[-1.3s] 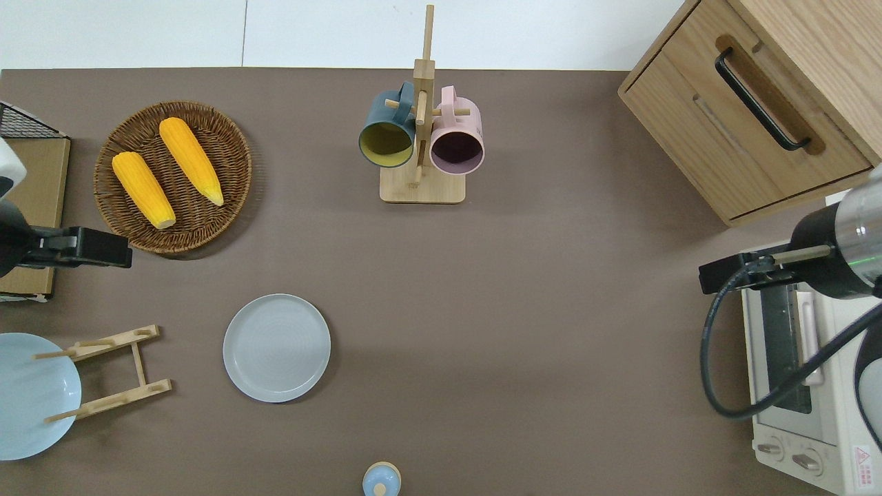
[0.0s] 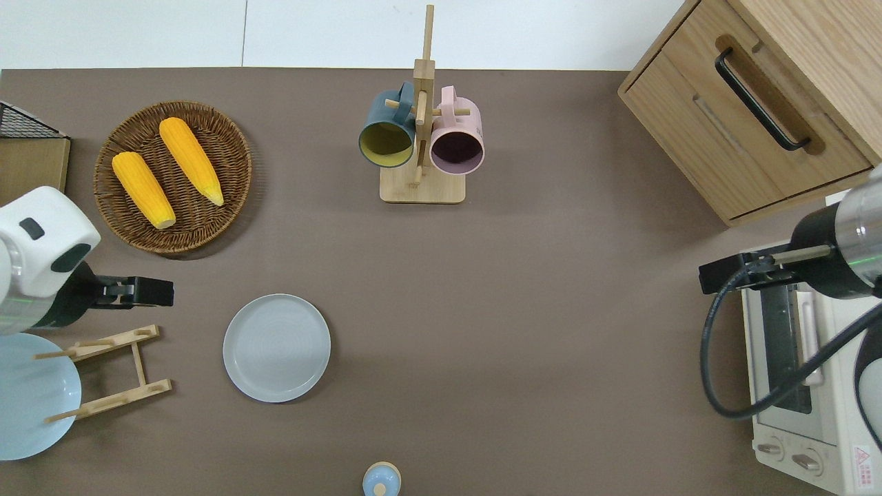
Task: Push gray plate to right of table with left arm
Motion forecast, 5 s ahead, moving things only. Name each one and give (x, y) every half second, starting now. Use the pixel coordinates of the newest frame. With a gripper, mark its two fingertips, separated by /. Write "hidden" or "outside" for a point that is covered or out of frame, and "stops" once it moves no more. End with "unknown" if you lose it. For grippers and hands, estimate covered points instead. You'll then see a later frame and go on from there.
gray plate: (277, 347) (277, 347) (277, 347) (277, 346) (278, 343) (278, 339) (316, 334) (388, 328) (464, 326) (528, 325) (544, 325)
robot's left gripper: (171, 299)/(101, 301) (208, 331)/(149, 332) (231, 341)/(179, 343) (242, 338)/(193, 340) (237, 337)/(211, 338) (227, 337)/(226, 337) (251, 336)/(249, 336) (330, 336)/(329, 336) (418, 338)/(416, 339) (481, 342)/(480, 342) (501, 343)/(493, 345)

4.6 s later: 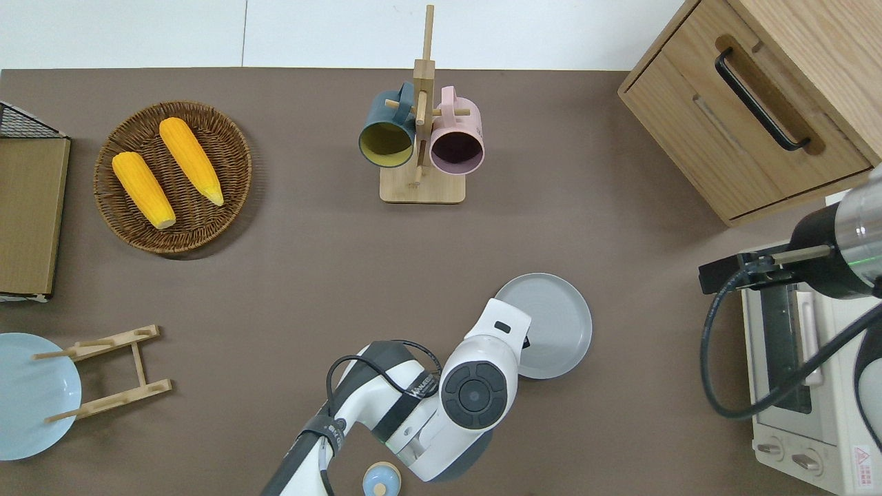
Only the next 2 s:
robot's left gripper: (490, 342)/(489, 342) (507, 341)/(492, 346) (508, 331)/(467, 345) (459, 325)/(405, 339) (366, 324)/(303, 331)

